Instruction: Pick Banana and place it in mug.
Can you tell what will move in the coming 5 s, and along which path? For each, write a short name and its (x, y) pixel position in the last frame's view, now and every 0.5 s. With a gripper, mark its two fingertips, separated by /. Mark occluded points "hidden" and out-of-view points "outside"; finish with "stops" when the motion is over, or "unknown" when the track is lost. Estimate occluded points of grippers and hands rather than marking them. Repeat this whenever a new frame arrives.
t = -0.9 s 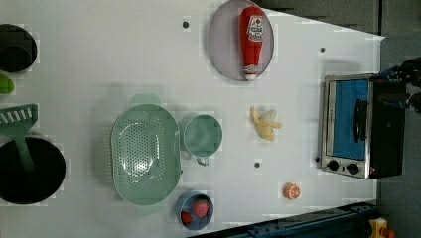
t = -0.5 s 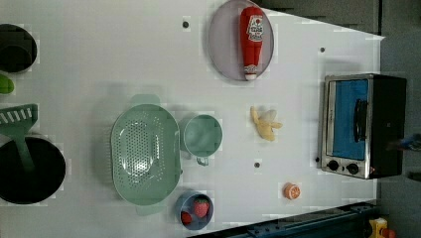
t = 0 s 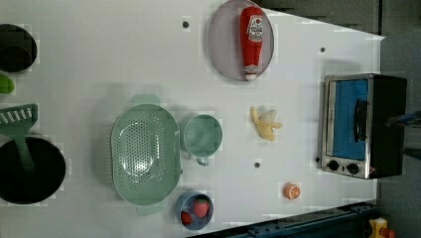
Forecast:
peeled toy banana: (266, 124) (266, 124) (266, 124) (266, 123) (267, 122) (287, 121) (309, 121) (357, 119) (337, 134) (274, 145) (223, 147)
black robot gripper: (385, 123)/(414, 143) (308, 126)/(326, 147) (281, 123)/(301, 138) (266, 118)/(284, 130) (259, 123)/(271, 127) (276, 124)/(287, 127) (299, 124)/(310, 127) (346, 124)/(357, 128) (325, 137)/(336, 141) (263, 149)/(273, 151) (214, 151)/(223, 153)

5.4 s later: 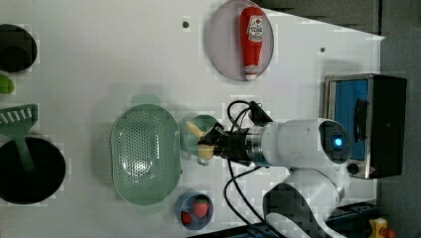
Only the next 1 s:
black robot gripper: (197, 143)/(207, 146) (198, 137)/(213, 147) (201, 130)/(220, 153)

